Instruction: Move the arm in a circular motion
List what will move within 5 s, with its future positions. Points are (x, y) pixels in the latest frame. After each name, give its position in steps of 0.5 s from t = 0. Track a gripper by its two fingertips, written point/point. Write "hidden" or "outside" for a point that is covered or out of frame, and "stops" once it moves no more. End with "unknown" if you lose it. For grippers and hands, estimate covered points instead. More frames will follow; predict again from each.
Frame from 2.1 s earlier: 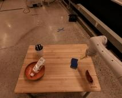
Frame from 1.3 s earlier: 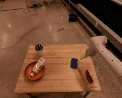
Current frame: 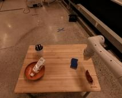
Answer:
robot's right gripper: (86, 59)/(80, 59) (84, 59)/(79, 59) (84, 58)/(79, 58) (82, 56)/(76, 56) (80, 54)/(74, 54) (79, 53)/(73, 53) (77, 52)/(71, 53) (75, 51)/(70, 52) (73, 50)/(68, 51) (70, 50)/(65, 51) (68, 50)/(63, 52)

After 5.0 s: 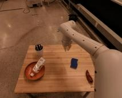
robot's right gripper: (68, 50)/(63, 52) (67, 49)/(62, 51) (64, 51)/(59, 54) (62, 53)/(57, 56) (57, 54)/(52, 58) (61, 57)/(55, 60) (65, 59)/(60, 63) (66, 63)/(61, 67) (75, 63)/(69, 66) (81, 60)/(75, 63) (83, 60)/(78, 62)

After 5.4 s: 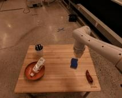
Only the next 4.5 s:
robot's right gripper: (79, 57)/(74, 59) (76, 55)/(71, 58) (73, 55)/(68, 58) (67, 54)/(62, 57) (65, 56)/(61, 60) (65, 57)/(60, 60) (65, 60)/(60, 64) (69, 62)/(64, 66) (75, 62)/(71, 66) (79, 62)/(74, 65)

